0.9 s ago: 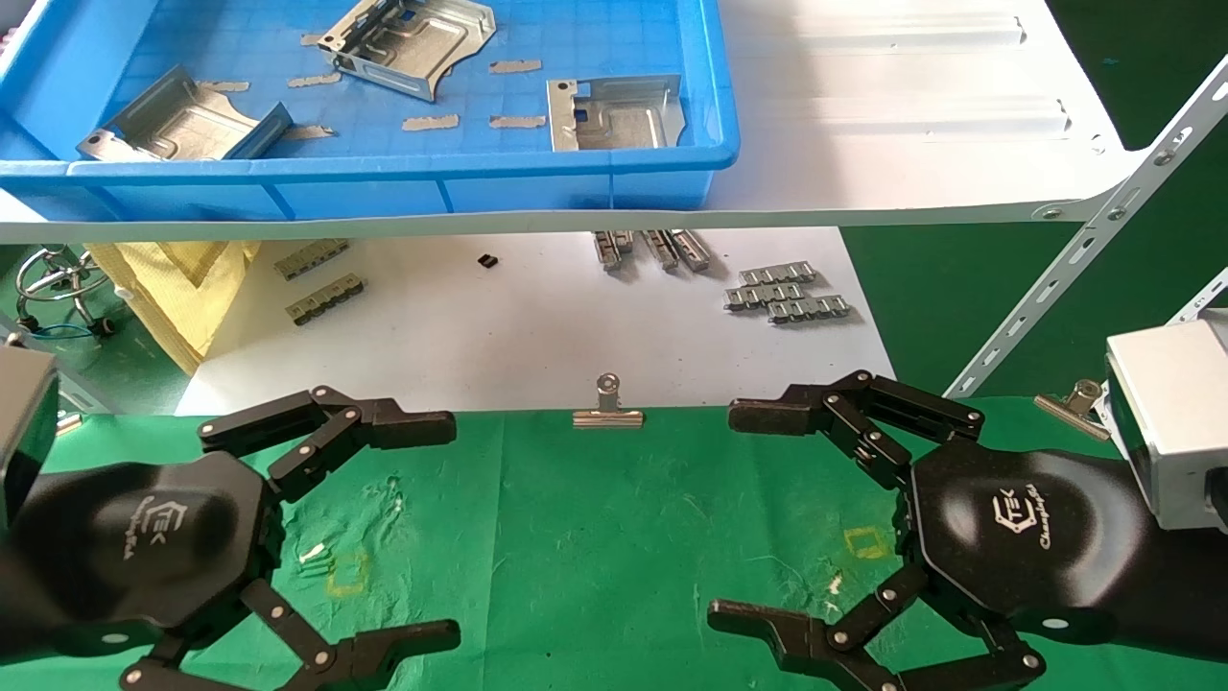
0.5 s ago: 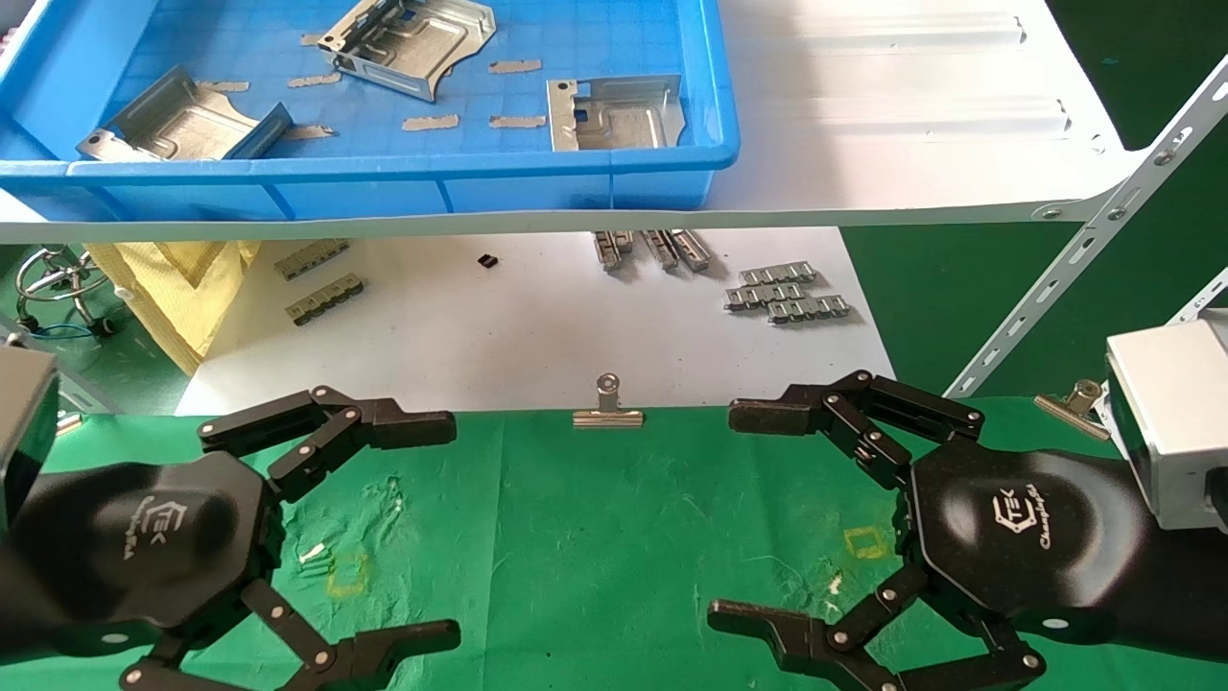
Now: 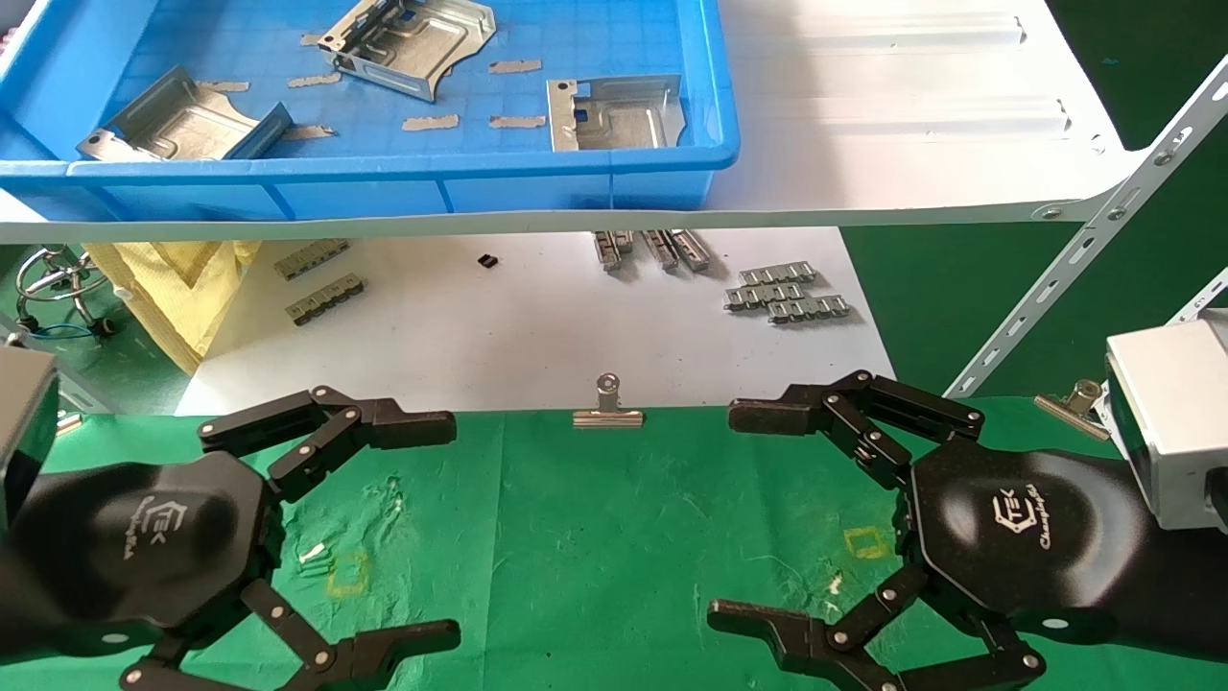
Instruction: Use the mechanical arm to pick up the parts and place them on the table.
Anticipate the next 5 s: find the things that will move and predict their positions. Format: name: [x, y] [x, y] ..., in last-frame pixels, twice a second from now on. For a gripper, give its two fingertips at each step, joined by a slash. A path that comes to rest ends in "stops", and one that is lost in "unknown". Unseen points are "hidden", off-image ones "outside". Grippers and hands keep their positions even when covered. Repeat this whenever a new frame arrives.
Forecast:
stamped metal bracket: [409, 40] [409, 40] [409, 40] [409, 40] [409, 40] [409, 40] [409, 40] [409, 39] [406, 79] [400, 179] [393, 279]
robot's left gripper: [451, 613]/[449, 444] [451, 613]/[449, 444] [451, 613]/[449, 444] [452, 496]/[439, 344] [458, 99]/[402, 14] [416, 14]/outside [409, 31]/outside [394, 14]/outside outside outside [409, 143]/[403, 126]
robot's right gripper: [785, 588]/[786, 433] [777, 577]/[779, 440] [760, 544]/[763, 461] [753, 512]/[754, 488] [753, 503]/[753, 496] [753, 503]/[753, 496] [753, 503]/[753, 496] [753, 503]/[753, 496] [753, 503]/[753, 496] [753, 508]/[754, 492] [756, 532]/[759, 471]

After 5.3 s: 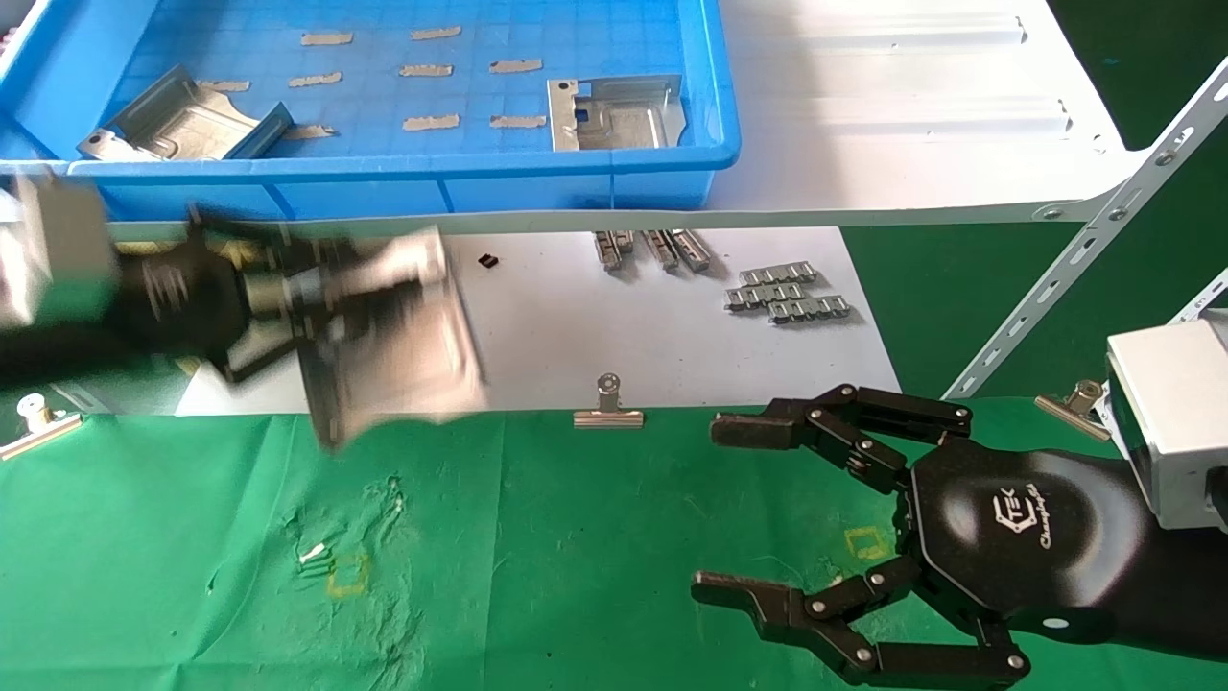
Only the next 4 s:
stamped metal bracket: [390, 340] [372, 439] [355, 537] [348, 554] [350, 566] stops
robot's left gripper: [408, 336]/[405, 321] [384, 475]/[384, 463] [376, 474]/[375, 461] [371, 506]/[372, 494] [373, 503]/[374, 486] [390, 440]/[378, 398] [391, 445]/[368, 375] [399, 440]/[371, 354] [412, 445]/[386, 348]
robot's right gripper: [765, 556]/[768, 453] [780, 582]/[782, 437] stops

